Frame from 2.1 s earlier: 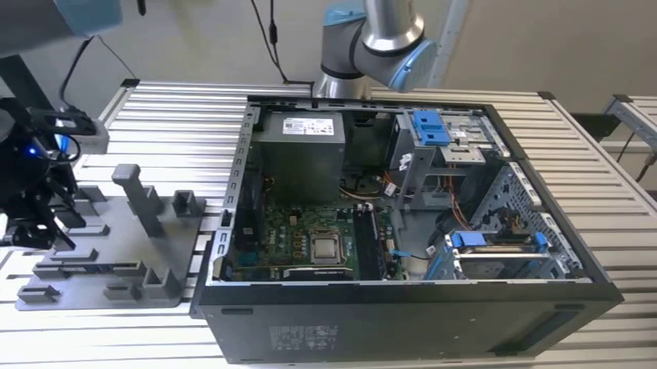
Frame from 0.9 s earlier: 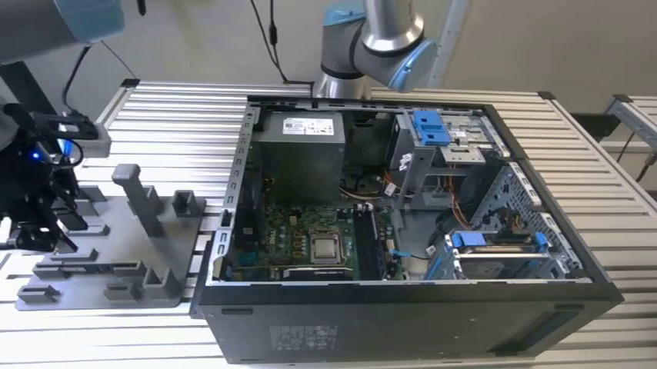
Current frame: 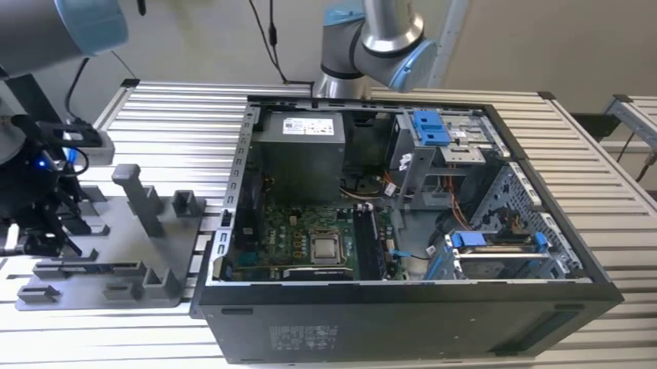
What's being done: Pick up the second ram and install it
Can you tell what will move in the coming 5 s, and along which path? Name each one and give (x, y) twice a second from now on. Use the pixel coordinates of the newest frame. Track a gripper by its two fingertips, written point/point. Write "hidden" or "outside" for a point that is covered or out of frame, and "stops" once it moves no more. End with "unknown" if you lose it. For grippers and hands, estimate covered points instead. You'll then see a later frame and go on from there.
gripper: (85, 239)/(78, 260) (85, 241)/(78, 262) (85, 243)/(79, 264) (87, 247)/(81, 268) (88, 251)/(82, 272) (89, 254)/(84, 275) (91, 256)/(86, 277) (92, 259)/(88, 280) stops

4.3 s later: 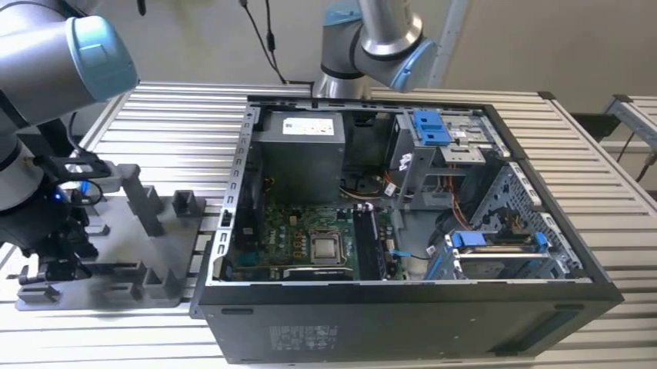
RAM stick: (88, 269) (88, 269) (88, 269) (88, 269) (88, 268) (88, 268) (88, 268) (86, 266) (82, 261) (78, 255) (75, 251)
gripper: (93, 260)/(88, 281) (93, 262)/(89, 280) (92, 267)/(90, 274) (91, 268)/(90, 274) (91, 269)/(91, 272) (91, 269)/(91, 272) (91, 269)/(91, 272) (88, 267)/(88, 269) (83, 261)/(83, 264) (78, 255)/(77, 258) (77, 253)/(76, 256)

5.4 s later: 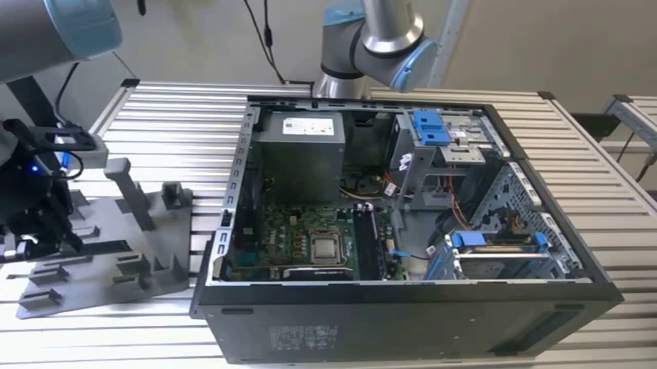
RAM stick: (74, 250) (70, 246) (66, 240) (61, 234) (54, 226) (47, 217) (40, 208) (33, 198) (28, 191) (26, 188) (42, 188)
gripper: (75, 252)/(75, 254) (70, 246)/(70, 249) (66, 241)/(65, 244) (60, 235)/(59, 237) (53, 227)/(52, 230) (46, 219)/(45, 222) (37, 209)/(36, 212) (27, 198)/(25, 200) (20, 189)/(19, 192) (21, 189)/(20, 191) (41, 188)/(40, 191)

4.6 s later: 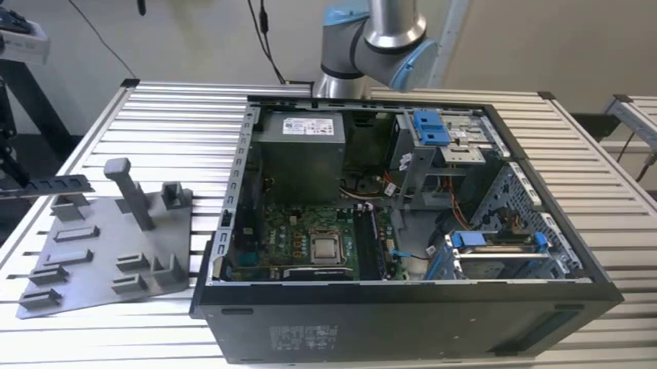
RAM stick: (26, 188) (46, 188) (65, 188) (85, 188) (96, 187) (99, 185) (102, 183) (122, 183) (142, 183) (161, 183) (181, 182)
gripper: (24, 189)/(23, 191) (46, 188)/(45, 191) (68, 188)/(67, 190) (89, 187)/(88, 190) (102, 187)/(101, 189) (98, 183)/(97, 186) (106, 183)/(106, 185) (128, 182)/(127, 185) (149, 182)/(149, 184) (170, 181)/(170, 184) (191, 180)/(191, 183)

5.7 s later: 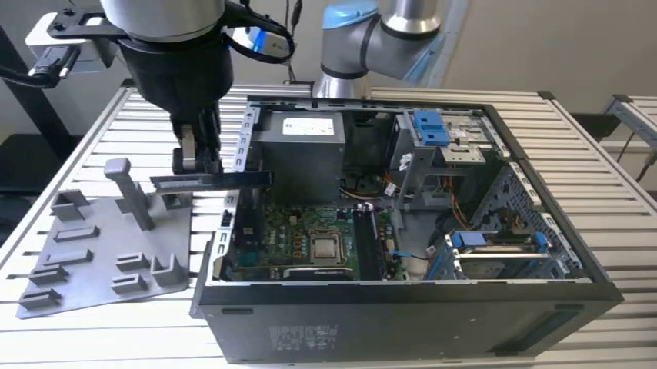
RAM stick: (212, 182) (232, 182) (251, 181) (268, 181) (281, 181) (294, 181) (307, 180) (323, 181) (338, 181) (354, 181) (369, 181)
gripper: (220, 179)/(220, 182) (240, 179)/(240, 181) (258, 178)/(258, 181) (273, 178)/(273, 181) (287, 178)/(287, 180) (299, 177)/(299, 180) (313, 177)/(313, 180) (331, 177)/(331, 179) (350, 176)/(350, 179) (365, 176)/(365, 178) (375, 176)/(376, 178)

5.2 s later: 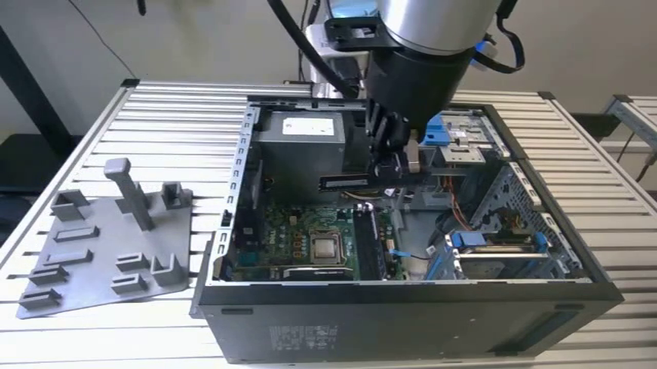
RAM stick: (376, 181) (382, 181) (383, 181) (382, 178) (381, 175) (381, 173) (380, 170) (379, 166) (377, 161) (376, 157) (375, 155)
gripper: (378, 176)/(379, 178) (383, 175)/(384, 178) (383, 175)/(384, 178) (383, 173)/(384, 176) (382, 169)/(383, 171) (382, 167)/(382, 169) (381, 164)/(382, 167) (379, 159)/(380, 161) (378, 154)/(379, 156) (377, 149)/(377, 151) (376, 148)/(377, 150)

